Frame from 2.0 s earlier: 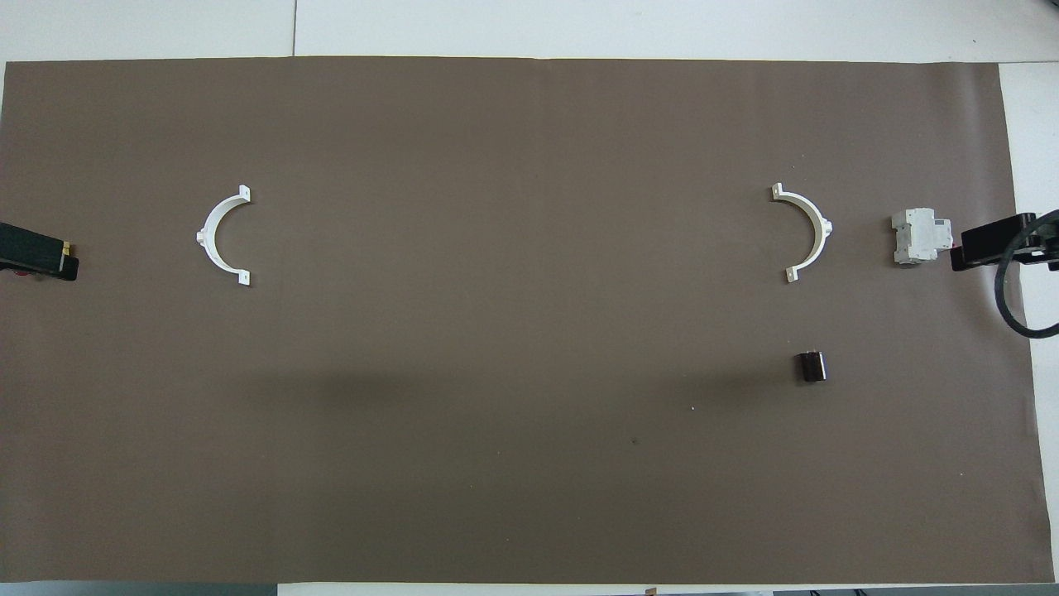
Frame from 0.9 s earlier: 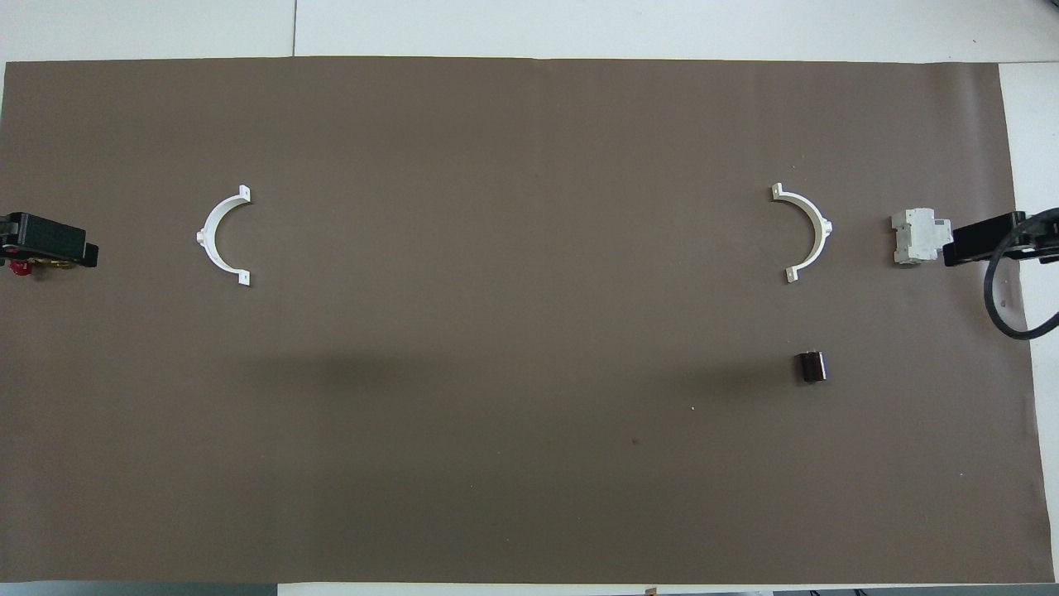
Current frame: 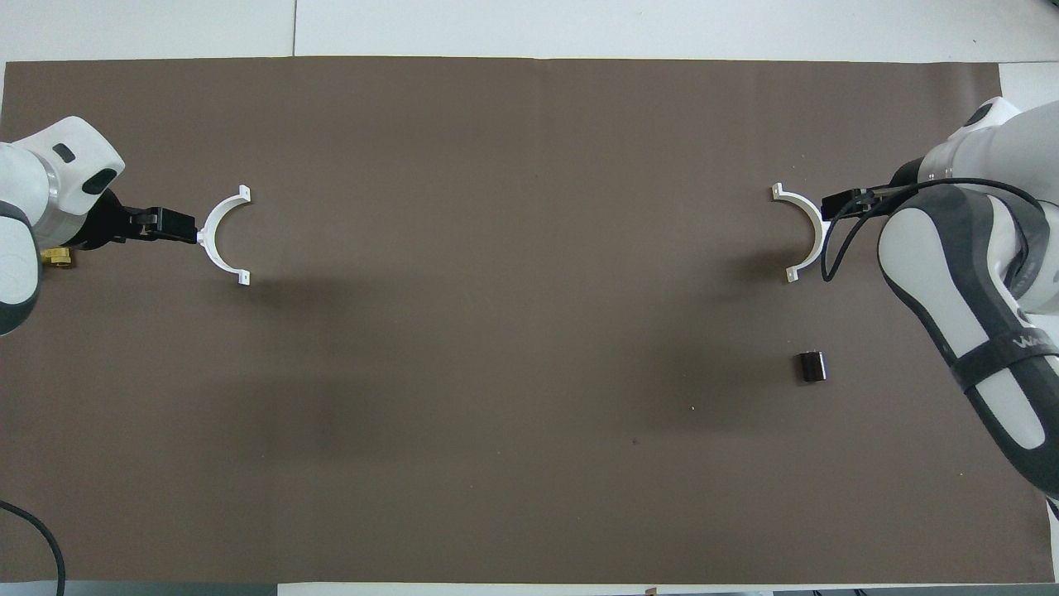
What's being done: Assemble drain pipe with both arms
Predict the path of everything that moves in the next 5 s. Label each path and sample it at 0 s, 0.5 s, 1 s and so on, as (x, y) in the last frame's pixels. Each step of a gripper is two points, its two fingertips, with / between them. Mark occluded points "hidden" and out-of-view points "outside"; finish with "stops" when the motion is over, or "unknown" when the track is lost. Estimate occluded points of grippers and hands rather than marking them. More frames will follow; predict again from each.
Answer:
white half-ring pipe clamp: (223, 235) (223, 235) (223, 235) (223, 235) (221, 234) (209, 228) (185, 220) (182, 222) (182, 222) (183, 222) (200, 221)
white half-ring pipe clamp: (804, 232) (804, 232) (804, 232) (804, 232) (793, 223) (749, 215) (678, 219) (557, 240) (511, 253) (510, 268) (510, 270)
robot's left gripper: (198, 234)/(132, 234) (228, 237)/(169, 237) (225, 236)/(168, 237) (213, 238)/(188, 238) (206, 235)/(193, 235) (180, 224)/(166, 224) (161, 222)/(147, 222) stops
robot's right gripper: (882, 210)/(824, 215) (846, 216)/(814, 222) (837, 220)/(811, 225) (831, 226)/(811, 230) (820, 218)/(808, 220) (746, 212)/(733, 213) (717, 219)/(704, 219) (589, 243)/(576, 242) (538, 256)/(525, 256) (535, 266)/(523, 267) (543, 258)/(508, 261)

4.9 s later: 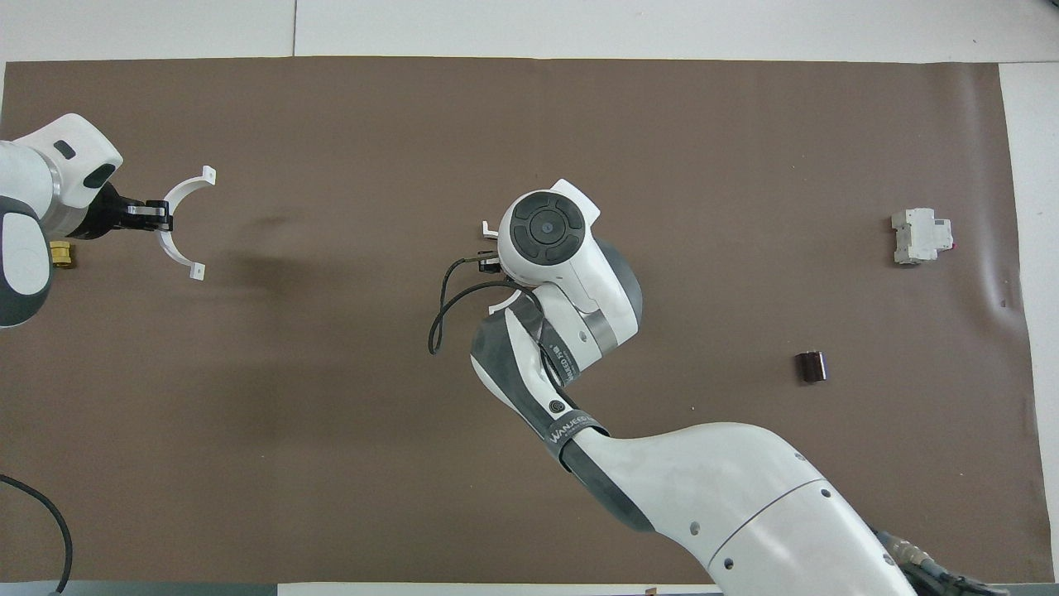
white half-ring pipe clamp: (187, 222) (265, 219) (340, 227) (424, 247) (463, 261) (462, 264) stops
robot's left gripper: (164, 222)/(150, 222) (219, 218)/(205, 218) (352, 237)/(337, 238) (440, 258)/(428, 260) (450, 263)/(437, 264) (449, 266)/(436, 267) (446, 272)/(433, 273) (447, 271)/(434, 273) (448, 271)/(435, 272) (449, 271)/(436, 272) (469, 274)/(426, 277)
robot's right gripper: (540, 262)/(513, 264) (640, 217)/(572, 215) (942, 232)/(853, 217) (1006, 271)/(914, 260) (996, 284)/(907, 274) (999, 276)/(911, 268) stops

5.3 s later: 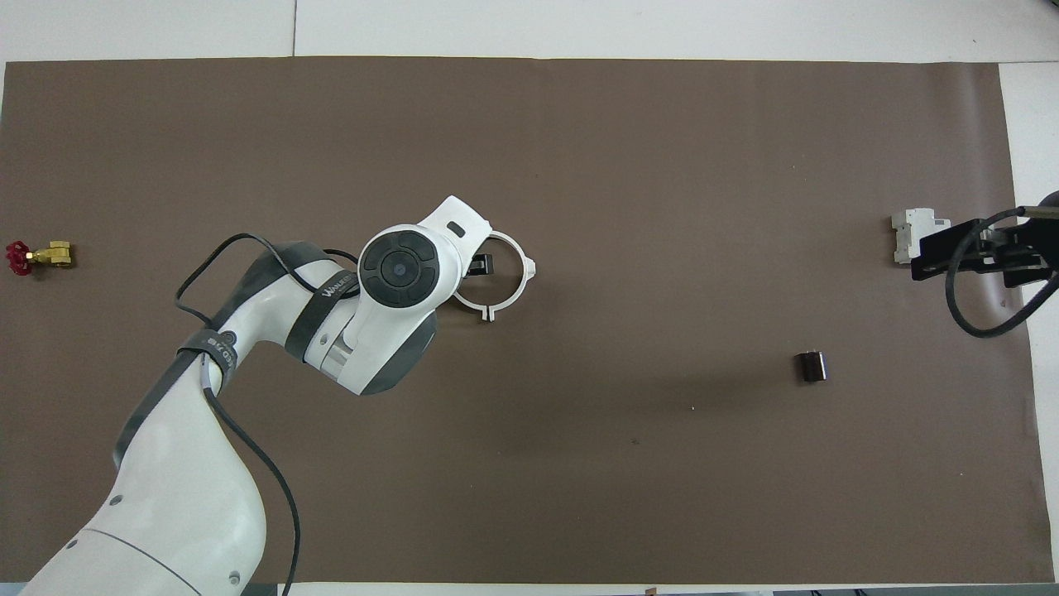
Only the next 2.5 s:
robot's left gripper: (469, 264)/(412, 270) (366, 240)/(302, 257) (255, 254)/(184, 267) (112, 245)/(24, 257) (77, 230)/outside (85, 241)/outside

